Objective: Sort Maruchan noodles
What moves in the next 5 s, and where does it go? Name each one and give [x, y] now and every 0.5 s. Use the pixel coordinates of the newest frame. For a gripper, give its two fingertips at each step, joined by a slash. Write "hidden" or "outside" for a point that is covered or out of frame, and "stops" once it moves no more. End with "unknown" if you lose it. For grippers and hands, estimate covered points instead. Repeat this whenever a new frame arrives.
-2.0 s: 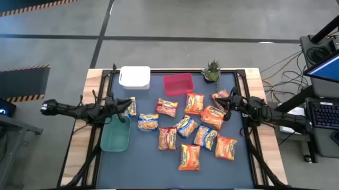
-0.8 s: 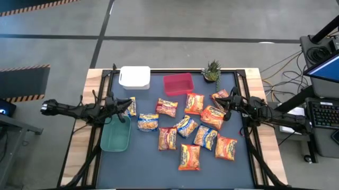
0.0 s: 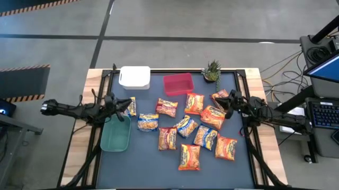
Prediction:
robot's left gripper: [131, 99]/[132, 100] [127, 94]/[127, 94] [126, 92]/[126, 92] [131, 91]/[132, 92] [143, 104]/[144, 105] [138, 106]/[139, 107] [133, 103]/[139, 105] [133, 102]/[139, 104] [131, 103]/[136, 105] [135, 104]/[135, 104] [149, 103]/[149, 103]
robot's right gripper: [213, 100]/[213, 100] [213, 99]/[213, 99] [215, 91]/[215, 91] [215, 84]/[215, 84] stops

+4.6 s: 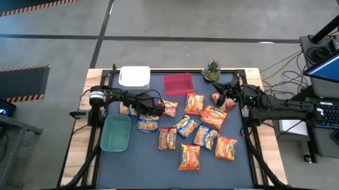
blue noodle packet: [129, 107] hidden [149, 103] [151, 104] [151, 104] [150, 103] [149, 103] hidden hidden hidden [110, 121]
robot's left gripper: [136, 104]/[136, 104] [152, 102]/[152, 102] [162, 107]/[162, 107] [155, 107]/[157, 114] [151, 105]/[154, 113] [150, 105]/[153, 111] [150, 107]/[150, 108] [155, 102]/[155, 103] [135, 119]/[135, 120] [115, 122]/[115, 122] [116, 126]/[116, 127]

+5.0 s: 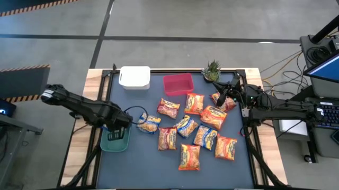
blue noodle packet: [110, 121] [112, 120] [113, 118] hidden hidden [121, 116] [121, 118] [121, 124] [121, 131] stops
green plastic bin: [116, 133] [116, 133] [116, 131] [116, 130] [116, 129] [117, 128] stops
robot's left gripper: [116, 126]/[116, 127] [118, 124]/[118, 125] [117, 119]/[116, 122] [115, 116]/[115, 120] [118, 117]/[118, 118] [117, 116]/[117, 117] [118, 115]/[119, 116] [119, 115]/[121, 117] [129, 121]/[130, 122] [125, 121]/[125, 121] [132, 124]/[132, 124]

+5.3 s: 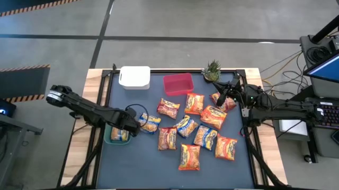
robot's left gripper: [129, 123]/[129, 123] [149, 122]/[149, 122] [154, 121]/[154, 121] [158, 111]/[158, 111] stops
robot's right gripper: [212, 83]/[213, 83] [213, 82]/[213, 82] [210, 82]/[210, 82] [192, 93]/[192, 93] [183, 106]/[183, 106] [176, 110]/[178, 109] [173, 111]/[180, 108] [172, 110]/[179, 108] [165, 109]/[172, 107] [167, 110]/[170, 109] [167, 111]/[168, 110]

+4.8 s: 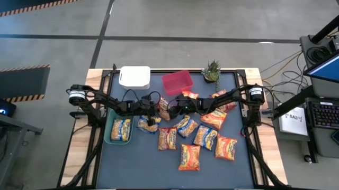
dark red noodle packet: [164, 109] [164, 108] [168, 95] [169, 80] [170, 76] [170, 77] [168, 80] stops
robot's left gripper: [159, 111]/[159, 111] [158, 109]/[158, 109] [154, 100]/[154, 100] [147, 89]/[147, 89] [143, 89]/[143, 89] [144, 89]/[144, 89] [144, 90]/[144, 90] [145, 90]/[145, 90] [149, 95]/[149, 95] [156, 104]/[156, 104] [160, 105]/[160, 105]
robot's right gripper: [167, 110]/[169, 109] [166, 110]/[168, 108] [171, 97]/[173, 95] [174, 82]/[176, 81] [171, 82]/[174, 81] [172, 82]/[174, 80] [169, 85]/[174, 83] [164, 88]/[169, 84] [169, 95]/[174, 90] [182, 110]/[187, 105] [194, 105]/[200, 103]

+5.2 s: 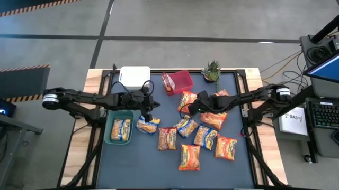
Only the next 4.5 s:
orange noodle packet: [188, 102] [185, 103] [181, 104] [175, 106] [170, 108] [169, 108] [168, 108] [168, 108] [165, 107] [159, 99]
robot's left gripper: [160, 105]/[160, 105] [160, 105]/[160, 105] [161, 106]/[161, 106] [165, 113]/[165, 113] [165, 113]/[165, 113] [163, 114]/[163, 114] [163, 114]/[163, 114] [164, 114]/[164, 114] [159, 106]/[159, 106] [145, 95]/[145, 95]
robot's right gripper: [194, 103]/[198, 102] [196, 100]/[196, 100] [181, 107]/[181, 107] [184, 109]/[185, 108] [178, 107]/[182, 105] [170, 109]/[175, 105] [168, 109]/[171, 106] [169, 108]/[170, 107] [168, 107]/[169, 106] [161, 102]/[163, 100]

